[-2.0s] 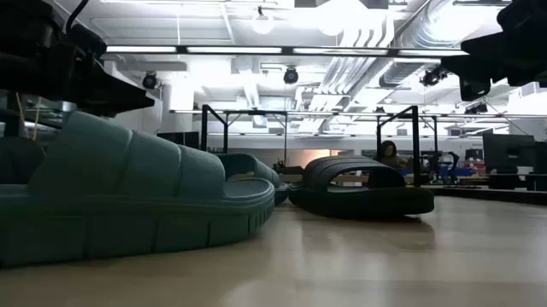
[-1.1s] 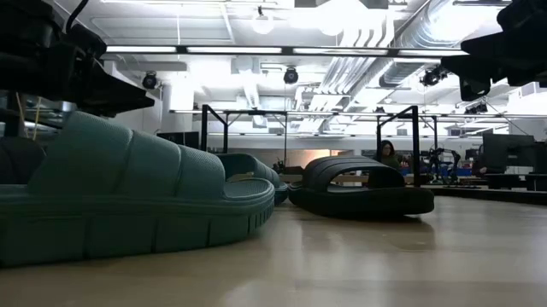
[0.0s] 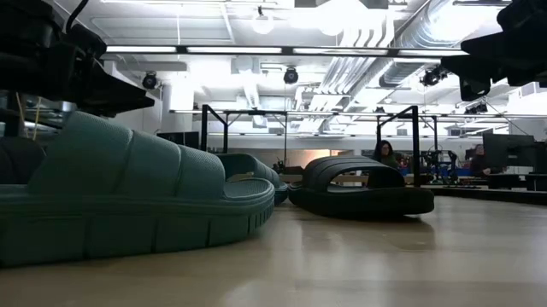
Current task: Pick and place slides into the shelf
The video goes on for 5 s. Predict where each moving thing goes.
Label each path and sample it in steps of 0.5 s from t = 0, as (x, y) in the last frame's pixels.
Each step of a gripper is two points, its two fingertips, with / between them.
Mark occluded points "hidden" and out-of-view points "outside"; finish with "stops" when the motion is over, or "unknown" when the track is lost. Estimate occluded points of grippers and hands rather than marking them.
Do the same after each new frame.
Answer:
robot's left gripper: (153, 100)/(146, 92) (153, 100)/(146, 92) (153, 100)/(146, 92) (153, 99)/(146, 92) (153, 98)/(147, 91) (154, 93)/(149, 82) (154, 95)/(150, 82) (155, 86)/(155, 71) (155, 83)/(155, 68) (156, 58)/(152, 39) (154, 37)/(148, 15)
robot's right gripper: (461, 47)/(443, 61) (461, 47)/(443, 61) (461, 47)/(443, 61) (461, 49)/(443, 59) (461, 50)/(443, 59) (461, 48)/(442, 58) (461, 49)/(442, 59) (448, 51)/(435, 60) (435, 57)/(428, 64) (438, 27)/(431, 38) (445, 3)/(437, 19)

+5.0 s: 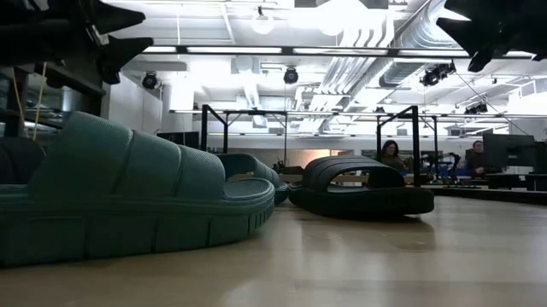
robot's left gripper: (154, 37)/(148, 15) (169, 33)/(167, 11) (190, 34)/(189, 11) (190, 37)/(190, 16) (190, 38)/(190, 17) (186, 44)/(180, 21) (181, 57)/(168, 40) (190, 84)/(178, 89) (206, 110)/(193, 120) (214, 128)/(199, 141) (219, 138)/(204, 152)
robot's right gripper: (445, 3)/(437, 19) outside outside outside outside outside outside outside outside outside/(319, 0) outside/(319, 7)

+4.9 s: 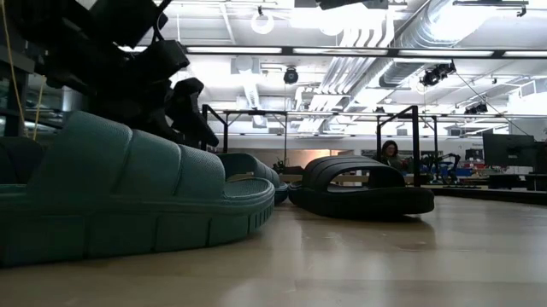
teal slide sandal: (232, 182) (232, 182) (232, 182) (230, 178) (227, 174) (222, 177) (220, 182) (220, 182) (217, 175) (217, 152) (229, 116)
robot's left gripper: (216, 140)/(200, 154) (226, 143)/(213, 159) (250, 164)/(241, 184) (243, 161)/(236, 182) (233, 162)/(225, 184) (225, 151)/(217, 173) (224, 149)/(216, 170) (222, 155)/(217, 165) (220, 155)/(220, 157) (232, 127)/(231, 129) (237, 101)/(236, 103)
robot's right gripper: outside/(319, 7) outside/(319, 7) outside/(319, 7) (314, 0)/(320, 8) (315, 1)/(320, 9) (316, 3)/(321, 10) (316, 3)/(321, 11) (316, 3)/(321, 10) (316, 3)/(321, 11) (313, 14)/(318, 19) (307, 24)/(312, 25)

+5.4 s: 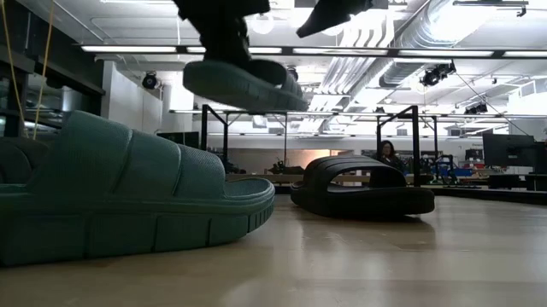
teal slide sandal: (244, 86) (254, 67) (268, 50) (275, 45) (278, 45) (277, 46) (283, 40) (298, 36) (302, 41) (333, 51) (338, 70)
robot's left gripper: (256, 69)/(256, 71) (265, 50)/(265, 53) (280, 32)/(281, 34) (283, 30)/(283, 32) (283, 30)/(284, 32) (280, 31)/(280, 33) (275, 28)/(279, 39) (263, 0)/(266, 4) (233, 14)/(230, 14) (215, 19)/(212, 15) (218, 26)/(214, 22)
robot's right gripper: (297, 35)/(304, 30) (289, 32)/(298, 26) (289, 30)/(299, 23) (296, 37)/(308, 26) (299, 33)/(304, 29) (299, 32)/(299, 31) (299, 31)/(299, 31) (314, 27)/(314, 27) (302, 35)/(302, 35) (334, 46)/(334, 46) (338, 64)/(338, 64)

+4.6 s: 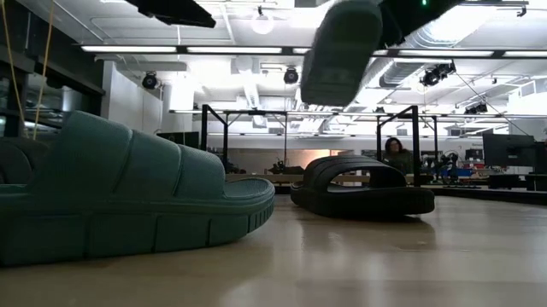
teal slide sandal: (341, 53) (337, 74) (332, 99) (327, 125) (325, 142) (327, 146) (328, 154) (327, 160) stops
robot's left gripper: (215, 19)/(212, 15) (218, 28)/(213, 23) (215, 34)/(210, 31) stops
robot's right gripper: (340, 53)/(340, 53) (335, 66)/(335, 66) (341, 93)/(341, 93) (332, 109)/(332, 109) (328, 131)/(328, 131) (331, 130)/(331, 130) (331, 134)/(331, 134) (323, 146)/(323, 146) (326, 150)/(326, 150) (332, 153)/(335, 149) (330, 154)/(334, 145)

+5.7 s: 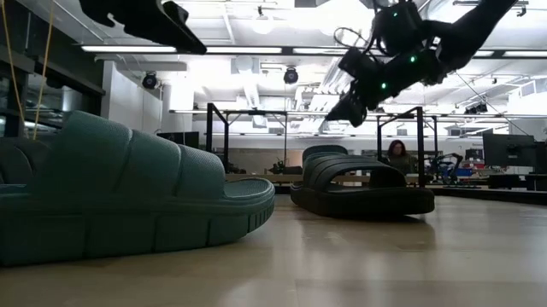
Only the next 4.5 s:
teal slide sandal: (115, 196) (115, 196) (115, 196) (115, 196) (115, 196) (115, 196) (115, 196) (116, 196) (121, 195) (127, 194)
robot's left gripper: (205, 47)/(196, 44) (180, 47)/(160, 42) (142, 21)/(106, 18) (136, 63)/(96, 63) (88, 2)/outside (95, 27)/(18, 19) (113, 86)/(48, 93) (122, 127)/(65, 141) (153, 122)/(114, 139) (150, 123)/(134, 130)
robot's right gripper: (324, 118)/(331, 111) (322, 108)/(329, 102) (314, 96)/(322, 93) (300, 77)/(307, 79) (298, 72)/(304, 76) (297, 71)/(303, 76) (295, 66)/(301, 70) stops

